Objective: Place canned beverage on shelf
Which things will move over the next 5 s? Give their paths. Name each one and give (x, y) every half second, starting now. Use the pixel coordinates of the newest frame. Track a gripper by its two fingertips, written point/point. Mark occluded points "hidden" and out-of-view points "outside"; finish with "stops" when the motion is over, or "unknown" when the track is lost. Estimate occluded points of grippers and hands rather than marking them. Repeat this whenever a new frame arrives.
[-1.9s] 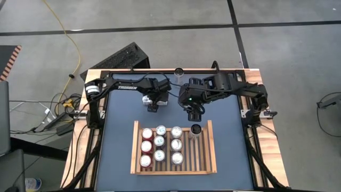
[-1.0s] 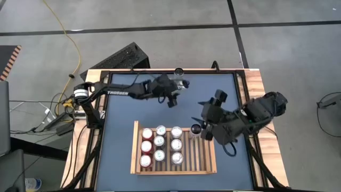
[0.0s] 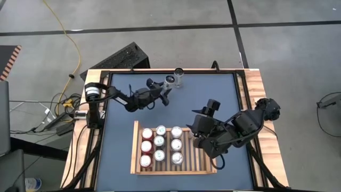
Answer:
silver can with dark end: (168, 84) (170, 89) (167, 93) (166, 93) (166, 93) (166, 93) (166, 94) (168, 95) stops
robot's left gripper: (166, 83)/(171, 88) (168, 87)/(173, 93) (169, 90)/(174, 98) (164, 89)/(170, 97) (161, 92)/(167, 100) (164, 96)/(168, 105) (168, 105)/(170, 114) (160, 105)/(162, 115) (152, 105)/(154, 115) stops
robot's right gripper: (189, 124)/(193, 111) (189, 123)/(193, 111) (189, 124)/(193, 112) (189, 125)/(193, 112) (184, 101)/(191, 91) (179, 92)/(186, 83) (170, 93)/(175, 85) (166, 92)/(171, 84) (166, 94)/(171, 87) (167, 94)/(172, 88) (171, 92)/(172, 90)

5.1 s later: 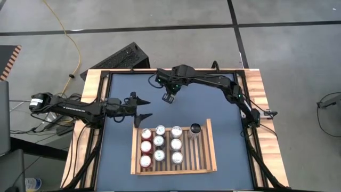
silver can with dark end: (169, 94) hidden hidden (170, 93) (170, 93) (171, 93) (172, 94) (173, 94) hidden hidden (182, 107)
robot's right gripper: (171, 91)/(172, 90) (171, 97)/(175, 90) (169, 92)/(175, 84) (168, 91)/(175, 84) (167, 91)/(174, 84) (167, 92)/(174, 85) (169, 93)/(175, 87) (176, 97)/(177, 91) (177, 101)/(173, 96) (176, 102)/(172, 97) (185, 105)/(181, 98)

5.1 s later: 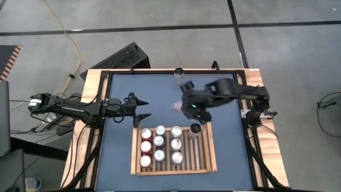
silver can with dark end: (182, 107) (188, 136) (198, 145) hidden hidden hidden hidden hidden hidden hidden hidden
robot's right gripper: (188, 109)/(184, 101) (198, 137)/(193, 129) (208, 150)/(202, 143) (202, 152)/(195, 146) (201, 149)/(194, 144) (200, 149)/(193, 145) (200, 147)/(192, 144) (200, 146)/(192, 143) (201, 145)/(194, 142) (199, 145)/(191, 142) (198, 144)/(190, 141)

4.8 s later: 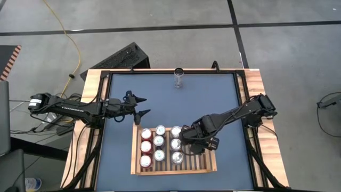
robot's right gripper: (200, 144)/(192, 140) (198, 144)/(191, 140) (197, 145)/(190, 141) (197, 145)/(190, 141) (198, 144)/(191, 139) (198, 144)/(190, 137) (198, 146)/(190, 139) (198, 146)/(190, 139) (196, 148)/(187, 138) (188, 151)/(182, 138) (189, 151)/(187, 146)

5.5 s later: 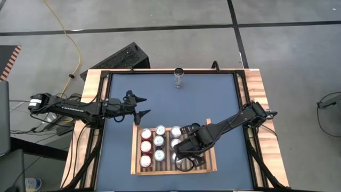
robot's right gripper: (188, 150)/(188, 147) (188, 158)/(187, 156) (191, 154)/(191, 153) (196, 149)/(196, 149) (199, 148)/(199, 148) (186, 144)/(186, 144) (180, 91)/(181, 84) (175, 70)/(179, 60) (175, 77)/(180, 69) (175, 76)/(181, 68) (176, 74)/(181, 66)

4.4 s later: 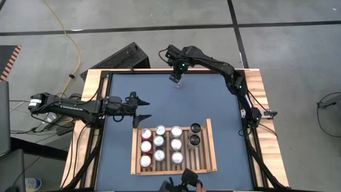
silver can with dark end: (179, 78) (179, 78) (179, 78) (178, 78) hidden hidden (166, 97) (167, 98) (168, 99) stops
robot's left gripper: (150, 105)/(151, 115) (150, 105)/(151, 115) (150, 105)/(151, 115) (150, 105)/(151, 115) (149, 105)/(151, 116) (149, 105)/(151, 115) (149, 105)/(151, 115) (149, 106)/(151, 116) (149, 105)/(151, 115) (151, 98)/(153, 109) (159, 86)/(163, 96)
robot's right gripper: (176, 77)/(181, 69) (175, 74)/(180, 65) (177, 76)/(183, 68) (177, 78)/(181, 72) (179, 82)/(179, 76) (178, 92)/(176, 85) (169, 97)/(168, 89) (168, 98)/(167, 90) (170, 101)/(169, 91) (176, 101)/(177, 91) (187, 116)/(190, 103)

